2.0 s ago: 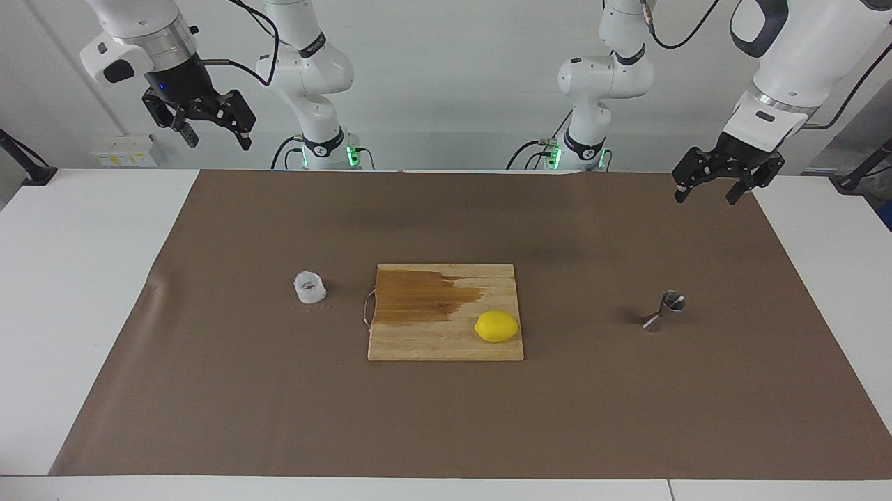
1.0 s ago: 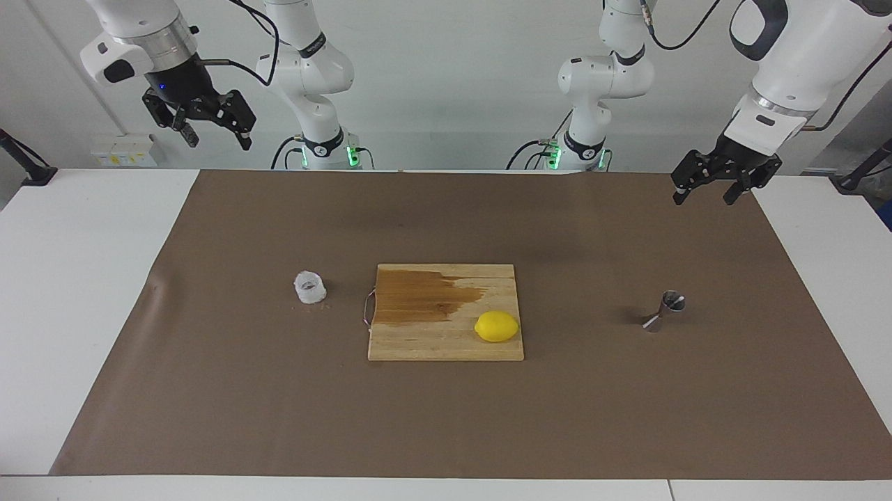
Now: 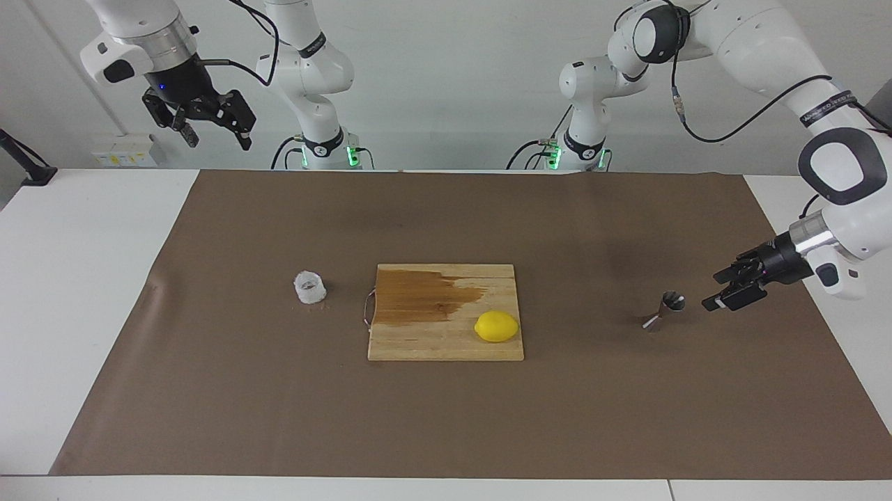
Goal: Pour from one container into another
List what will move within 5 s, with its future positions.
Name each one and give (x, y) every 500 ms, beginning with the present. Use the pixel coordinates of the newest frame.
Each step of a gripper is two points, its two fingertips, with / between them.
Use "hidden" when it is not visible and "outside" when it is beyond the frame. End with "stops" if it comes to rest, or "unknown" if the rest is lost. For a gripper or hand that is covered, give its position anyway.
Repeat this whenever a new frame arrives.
metal jigger: (663, 310) (663, 310) (663, 310) (663, 310) (663, 310) (663, 310) (663, 310) (663, 310) (666, 312) (661, 309) (623, 296)
robot's left gripper: (709, 305)/(719, 280) (719, 329)/(717, 297) (724, 344)/(711, 308) (717, 343)/(699, 307) (695, 335)/(675, 300) (677, 332)/(655, 299) (669, 332)/(646, 300) (664, 330)/(648, 309) (661, 326)/(655, 318) (658, 324)/(652, 316) (621, 312)/(616, 304)

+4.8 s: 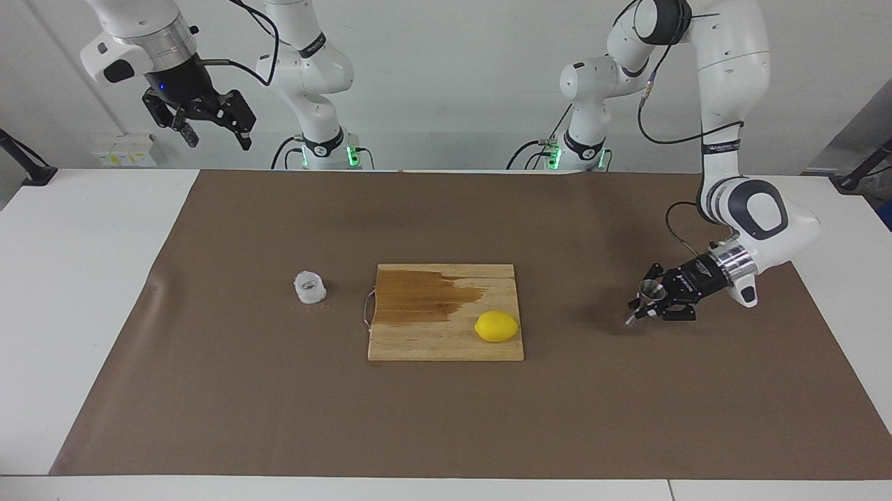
metal jigger: (641, 302) (579, 283) (502, 277) (470, 277) (454, 278) stops
robot's left gripper: (637, 317)/(632, 309) (575, 297)/(570, 289) (498, 292)/(494, 283) (463, 287)/(458, 279) (452, 294)/(447, 286) (446, 295)/(442, 288) (452, 301)/(437, 277) (468, 307)/(448, 278) (484, 298)/(471, 272) (506, 294)/(507, 270) (536, 284)/(556, 265)

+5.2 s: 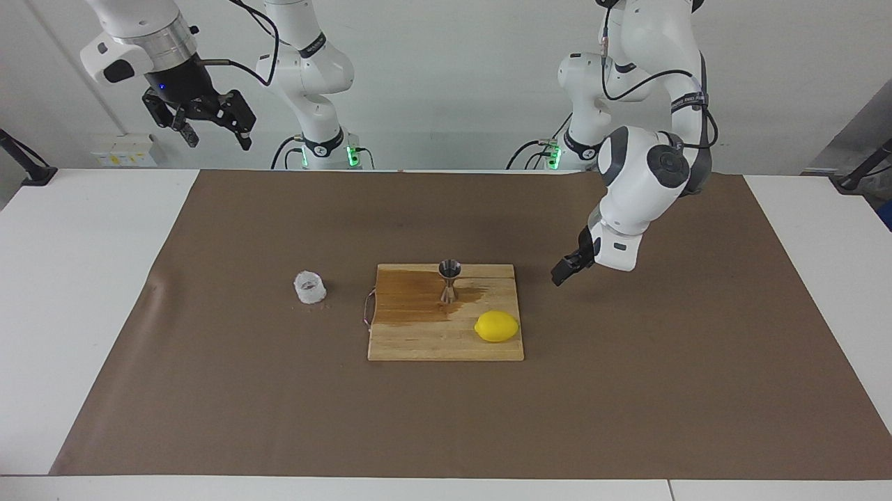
small white cup: (309, 288) (309, 288) (309, 288) (309, 288) (309, 288) (309, 288) (309, 288) (309, 288) (310, 288) (312, 287) (326, 280)
robot's left gripper: (556, 282)/(584, 266) (599, 270)/(640, 268) (672, 215)/(719, 218) (694, 203)/(744, 205) (681, 204)/(728, 206) stops
robot's right gripper: (197, 143)/(246, 146) (203, 128)/(252, 131) (204, 140)/(255, 130) (209, 191)/(249, 164) (221, 222)/(247, 188) (255, 277)/(271, 240) (289, 303)/(298, 267) (302, 302)/(309, 268) (319, 306)/(326, 273) (321, 304)/(326, 284) (330, 301)/(334, 284)

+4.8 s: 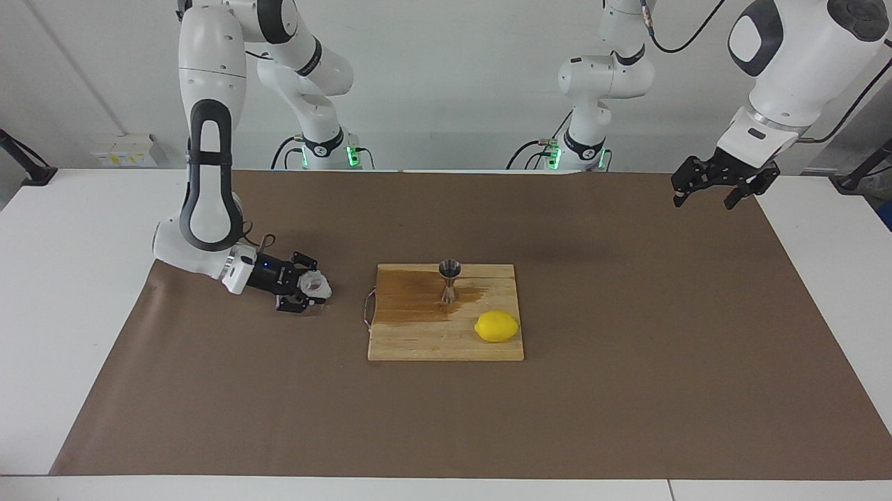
small white cup: (315, 285) (352, 269) (395, 259) (409, 257) (421, 257) (428, 260) stops
robot's right gripper: (326, 302)/(330, 285) (362, 288)/(367, 270) (399, 281)/(404, 264) (409, 279)/(413, 263) (421, 280)/(424, 265) (427, 283)/(428, 269) (426, 290)/(427, 276) (424, 294)/(424, 280) stops

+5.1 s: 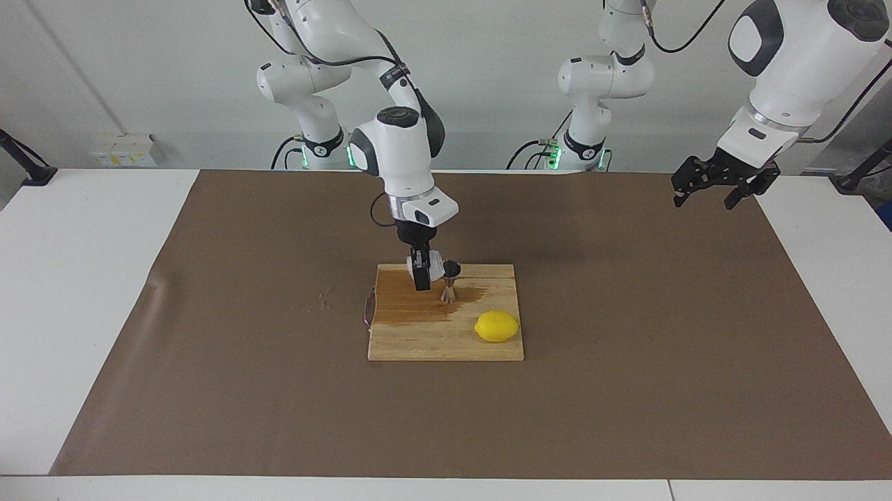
small white cup: (426, 266) (431, 264) (431, 264) (383, 277) (342, 284) (321, 292) (313, 294) stops
robot's right gripper: (427, 290)/(427, 284) (431, 288)/(432, 282) (433, 288)/(435, 281) (389, 301)/(392, 294) (354, 302)/(356, 295) (337, 310)/(339, 304) (324, 315)/(330, 299) (313, 316)/(325, 284) (318, 298)/(332, 263) (294, 289)/(316, 255) (286, 253)/(319, 226)

